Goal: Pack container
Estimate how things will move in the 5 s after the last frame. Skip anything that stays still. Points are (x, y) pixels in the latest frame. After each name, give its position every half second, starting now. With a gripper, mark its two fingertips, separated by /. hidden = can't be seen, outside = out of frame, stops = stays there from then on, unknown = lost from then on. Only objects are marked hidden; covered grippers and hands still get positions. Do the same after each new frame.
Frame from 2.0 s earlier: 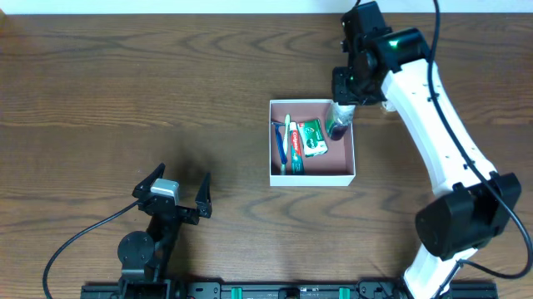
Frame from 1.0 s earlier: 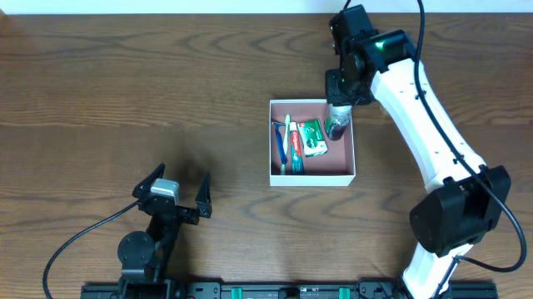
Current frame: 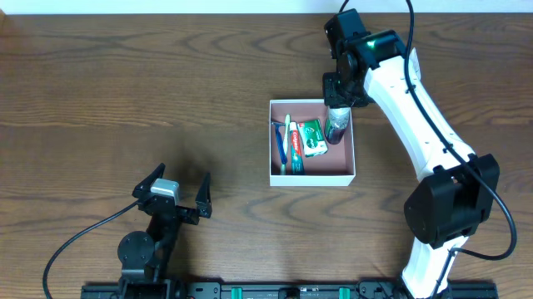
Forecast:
white tube with gold cap: (402, 84) (402, 84) (402, 84) (402, 84) (402, 84) (402, 84) (402, 84) (403, 84) (407, 85) (422, 81) (423, 105)
robot's right gripper: (336, 101)/(348, 100) (334, 102)/(349, 101) (332, 102)/(352, 101) (341, 73)/(365, 73) (418, 52)/(443, 57) (423, 62)/(446, 66) (411, 70)/(429, 73) (407, 73)/(417, 74) (413, 80)/(413, 80) (448, 59)/(448, 59) (448, 97)/(448, 97)

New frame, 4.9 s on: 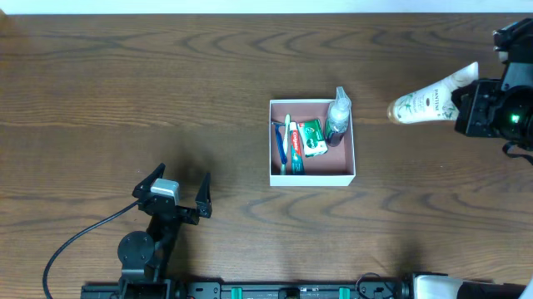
white tube with gold cap: (432, 100) (386, 121) (356, 131) (348, 135) (345, 138) (344, 139) (343, 140) (342, 140) stops
robot's right gripper: (456, 95)/(456, 95) (392, 115)/(392, 115) (373, 116)/(373, 116) (358, 121)/(358, 121) (350, 121)/(350, 121) (347, 123)/(347, 123) (347, 123)/(347, 123) (345, 126)/(346, 126) (340, 127)/(352, 126) (341, 117)/(354, 116) (368, 69)/(421, 69)

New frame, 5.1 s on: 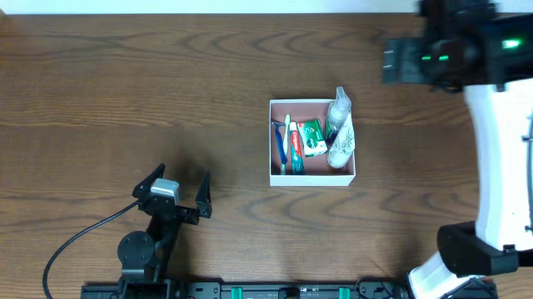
robot's right gripper: (395, 66)/(449, 71) (468, 90)/(524, 108) (460, 145)/(516, 166) (462, 151)/(520, 171) (459, 148)/(516, 167) (415, 154)/(464, 159) (380, 170)/(425, 162) (371, 177)/(415, 164) (379, 175)/(424, 165) stops

